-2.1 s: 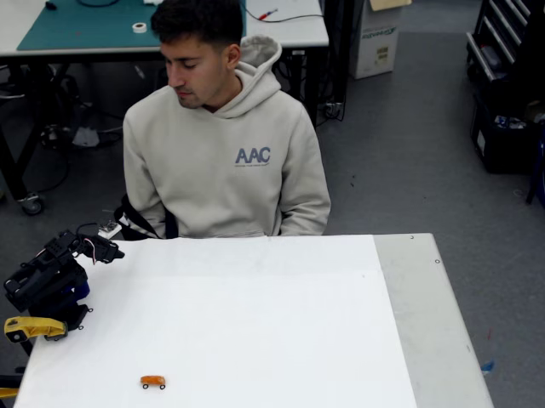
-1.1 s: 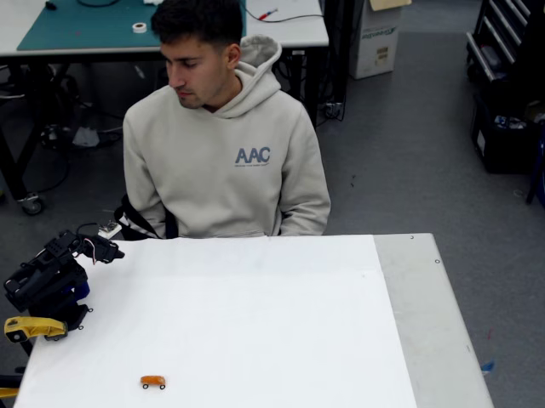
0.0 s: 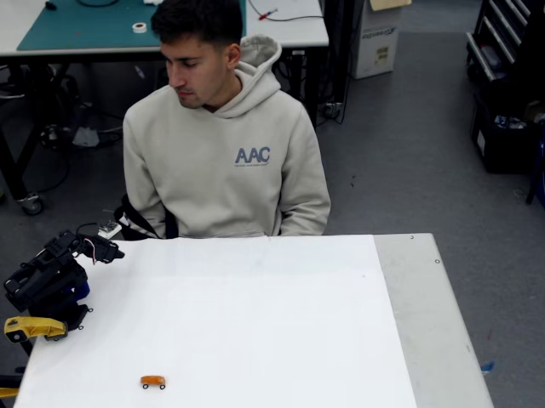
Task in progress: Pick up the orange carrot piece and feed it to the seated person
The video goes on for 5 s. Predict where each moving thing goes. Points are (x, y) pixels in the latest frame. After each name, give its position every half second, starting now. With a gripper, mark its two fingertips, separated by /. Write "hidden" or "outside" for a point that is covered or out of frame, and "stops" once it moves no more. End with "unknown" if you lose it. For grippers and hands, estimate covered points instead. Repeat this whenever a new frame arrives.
gripper: (124, 257)/(124, 257) (124, 257)/(124, 257) (124, 257)/(124, 257) (128, 253)/(128, 253) (148, 250)/(148, 250) (179, 277)/(179, 277) (172, 320)/(172, 320) (154, 351)/(154, 351) (153, 373)/(153, 373) (153, 375)/(153, 375) (154, 374)/(149, 387)

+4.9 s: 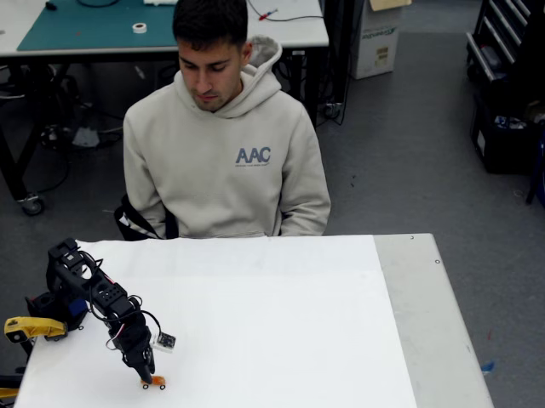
orange carrot piece: (153, 381) (153, 381) (153, 381) (153, 381) (162, 384) (169, 383) (185, 361) (209, 298) (218, 211) (219, 160) (209, 138)
gripper: (155, 374)/(151, 384) (152, 373)/(146, 388) (154, 370)/(149, 385) (149, 376)/(145, 387) (157, 382)/(156, 386) (162, 387)/(161, 391) (183, 366)/(182, 370) (219, 302)/(220, 304) (231, 215)/(233, 216) (226, 165)/(228, 164) (215, 141)/(216, 139)

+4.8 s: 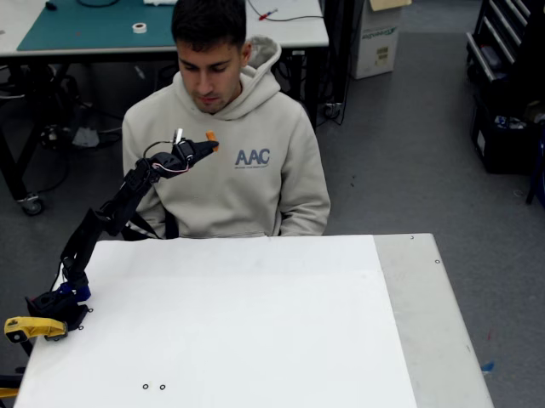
orange carrot piece: (213, 141) (204, 133) (198, 118) (197, 117) (196, 115) (194, 114) (198, 110) (202, 109) (205, 108) stops
gripper: (218, 145)/(219, 143) (212, 138)/(212, 135) (206, 120)/(205, 118) (203, 118)/(202, 116) (201, 116)/(200, 114) (200, 115)/(199, 110) (213, 126)/(208, 115) (227, 140)/(226, 135) (225, 156)/(225, 156) (203, 173)/(203, 173) (161, 167)/(161, 167)

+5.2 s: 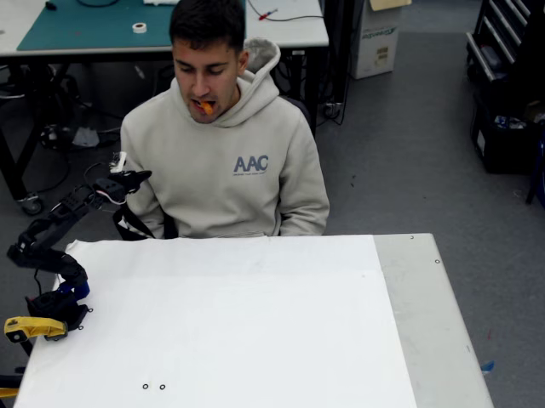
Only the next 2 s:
orange carrot piece: (206, 107) (205, 106) (201, 106) (183, 105) (180, 105)
gripper: (150, 173)/(150, 173) (128, 187)/(128, 187) (141, 215)/(141, 215) (134, 250)/(134, 250) (124, 262)/(124, 262)

